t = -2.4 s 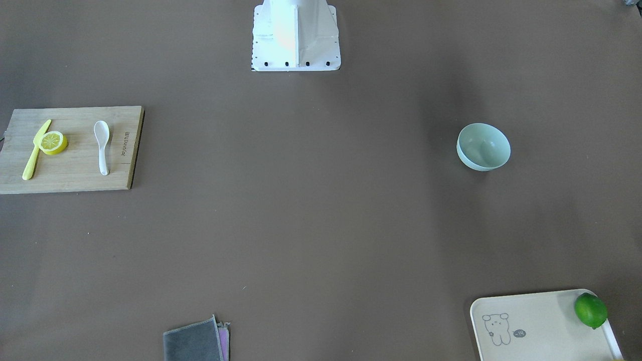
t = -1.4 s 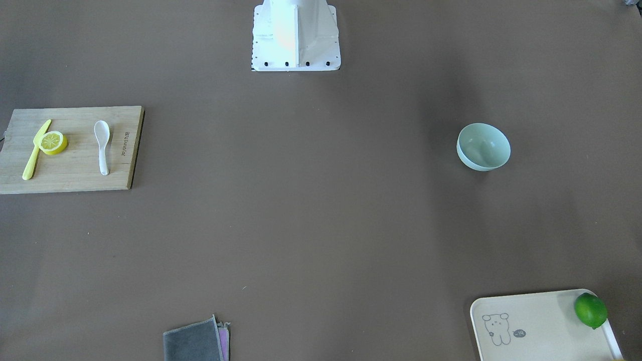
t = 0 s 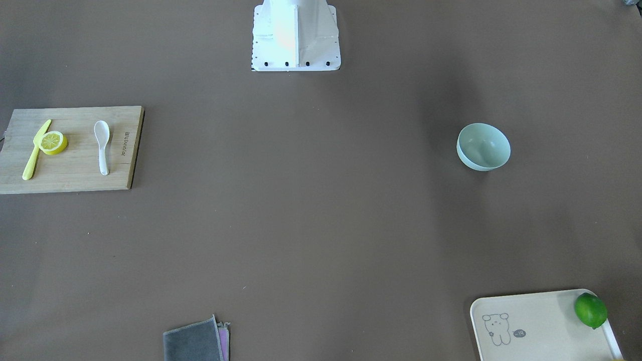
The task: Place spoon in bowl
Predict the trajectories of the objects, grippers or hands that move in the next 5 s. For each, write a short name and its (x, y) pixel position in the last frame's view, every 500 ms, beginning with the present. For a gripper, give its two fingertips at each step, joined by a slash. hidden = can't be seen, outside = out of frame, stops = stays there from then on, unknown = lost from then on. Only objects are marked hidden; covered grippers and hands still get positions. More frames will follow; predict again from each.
pale green bowl: (483, 146) (483, 146) (483, 146) (483, 146) (482, 146) (479, 146) (440, 144) (373, 143) (340, 138) (310, 133) (293, 130)
robot's left gripper: outside outside (616, 133)/(583, 130) (548, 147)/(517, 145) (520, 148)/(496, 145) (509, 148)/(499, 147) (490, 148)/(489, 148) (405, 145)/(403, 145) (342, 135)/(341, 135) (323, 132)/(322, 132) (318, 131)/(316, 131)
robot's right gripper: outside outside outside outside outside outside (12, 136)/outside (67, 129)/(29, 136) (97, 126)/(61, 134) (109, 133)/(76, 140) (115, 145)/(87, 151)

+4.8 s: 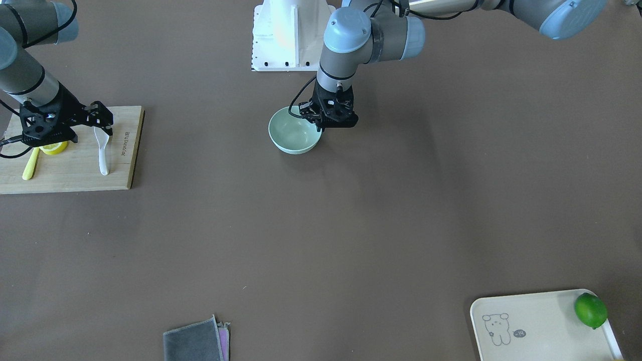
white spoon: (102, 145) (102, 145) (103, 145) (106, 145) (127, 144) (181, 136) (259, 129) (288, 133) (288, 139) stops
robot's left gripper: (320, 131)/(319, 131) (317, 131)/(316, 131) (318, 130)/(312, 130) (329, 130)/(302, 130) (359, 126)/(325, 123) (431, 123)/(396, 116) (480, 125)/(444, 117) (490, 125)/(454, 116) (509, 127)/(472, 118) (599, 121)/(560, 113) outside/(639, 98)
robot's right gripper: (113, 139)/(82, 146) (113, 148)/(89, 152) (112, 152)/(94, 156) (109, 153)/(103, 154) (133, 150)/(126, 151) (220, 139)/(214, 140) (284, 133)/(278, 133) (290, 133)/(283, 133) (278, 135)/(252, 133) (168, 135)/(131, 135) (29, 139)/outside

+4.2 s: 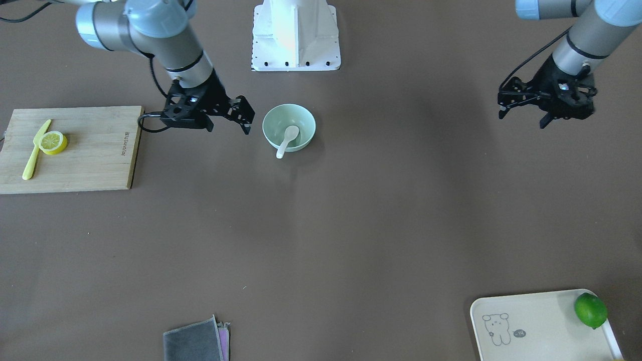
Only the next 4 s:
robot's left gripper: (540, 125)/(502, 117) (641, 115)/(604, 106) outside outside outside outside outside stops
robot's right gripper: (245, 132)/(211, 130) (105, 135)/(66, 138) outside outside outside stops

